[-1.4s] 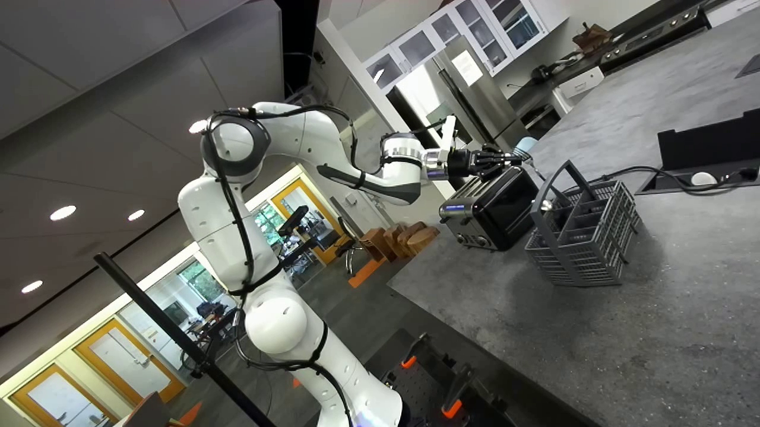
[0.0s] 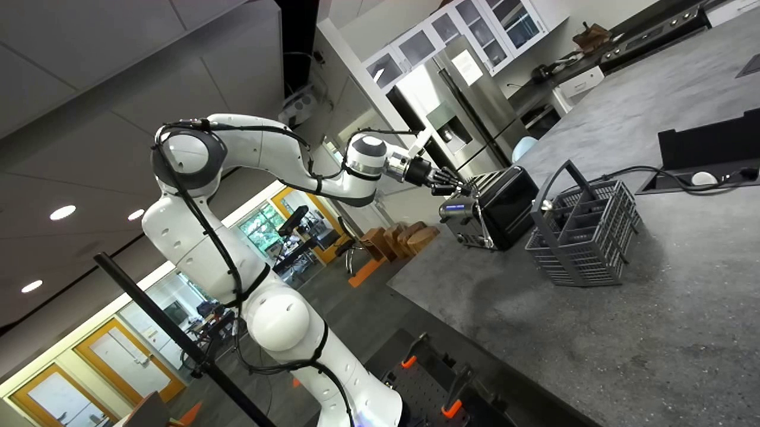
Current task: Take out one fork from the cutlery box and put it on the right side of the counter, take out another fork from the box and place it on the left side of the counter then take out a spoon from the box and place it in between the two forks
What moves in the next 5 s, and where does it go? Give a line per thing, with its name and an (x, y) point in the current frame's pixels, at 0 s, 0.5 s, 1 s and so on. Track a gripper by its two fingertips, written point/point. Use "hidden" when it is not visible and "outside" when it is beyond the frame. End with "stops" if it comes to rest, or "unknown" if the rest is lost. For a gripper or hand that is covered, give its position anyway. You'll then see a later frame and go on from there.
silver fork: (481, 216) (485, 233) (489, 250) (493, 266) (505, 276) (519, 284) stops
gripper: (468, 191)/(468, 192) (468, 205)/(467, 205) (476, 226)/(476, 226) (484, 243)/(484, 243) (494, 252)/(494, 252) (504, 250)/(502, 252) (506, 223)/(500, 232) (509, 199)/(503, 216) (520, 185)/(516, 207) (522, 189)/(517, 210) (513, 195)/(508, 210)

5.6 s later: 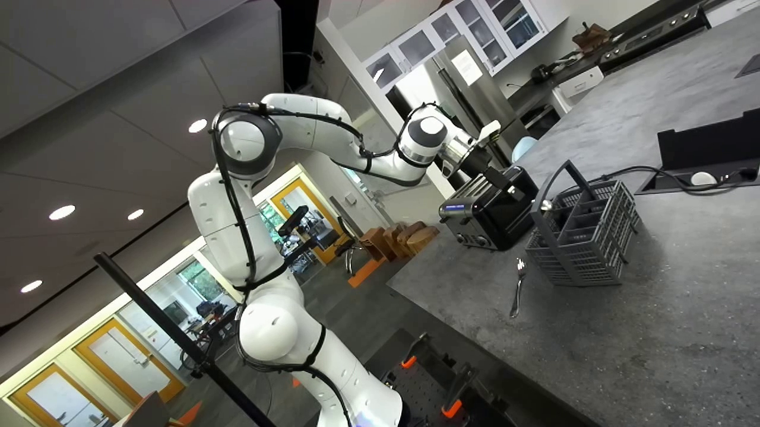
silver spoon: (565, 223) (565, 223) (565, 223) (565, 223) (565, 223) (565, 223) (565, 222) (563, 216) (556, 200) (541, 170) (534, 144)
gripper: (517, 196)/(521, 197) (517, 196)/(523, 194) (508, 202)/(521, 189) (519, 211)/(532, 193) (528, 214)/(542, 195) (531, 209)/(546, 190) (541, 207)/(548, 197) (544, 201)/(545, 199) (537, 187)/(538, 186) (521, 160)/(522, 159) (498, 130)/(499, 128)

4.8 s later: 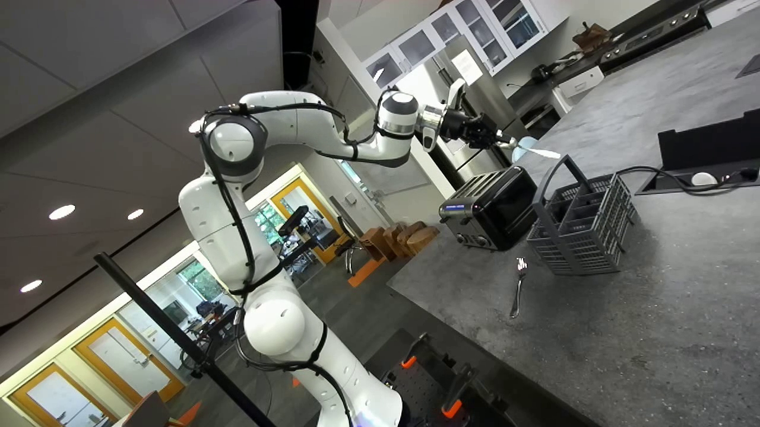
silver spoon: (528, 148) (543, 138) (557, 128) (574, 132) (602, 196) (610, 245) (619, 250) (624, 239) (642, 248) (677, 265) (691, 272)
gripper: (508, 142)/(509, 140) (491, 113)/(492, 112) (513, 101)/(514, 100) (542, 131)/(544, 132) (569, 194)/(570, 196) (586, 251)/(588, 254) (594, 243)/(596, 246) (596, 241)/(598, 244) (613, 241)/(615, 244) (653, 275)/(655, 279) (654, 286)/(662, 306)

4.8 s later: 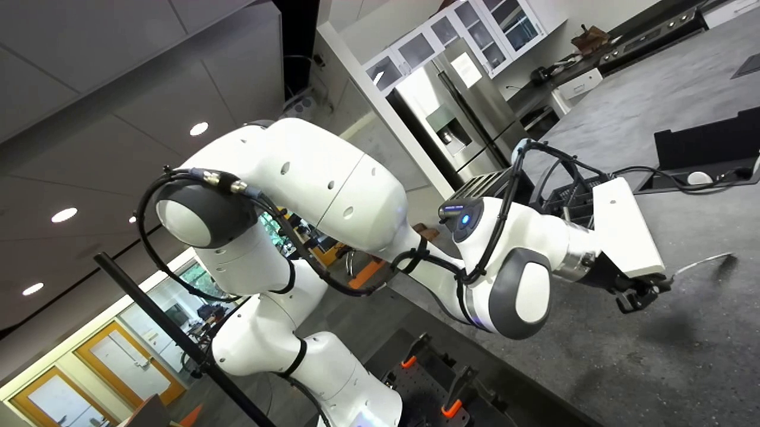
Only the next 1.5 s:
silver spoon: (690, 269) (692, 277) (695, 285) (697, 292)
gripper: (658, 279)/(662, 287) (634, 273)/(646, 308) (603, 216)/(616, 257) (582, 188)/(594, 220)

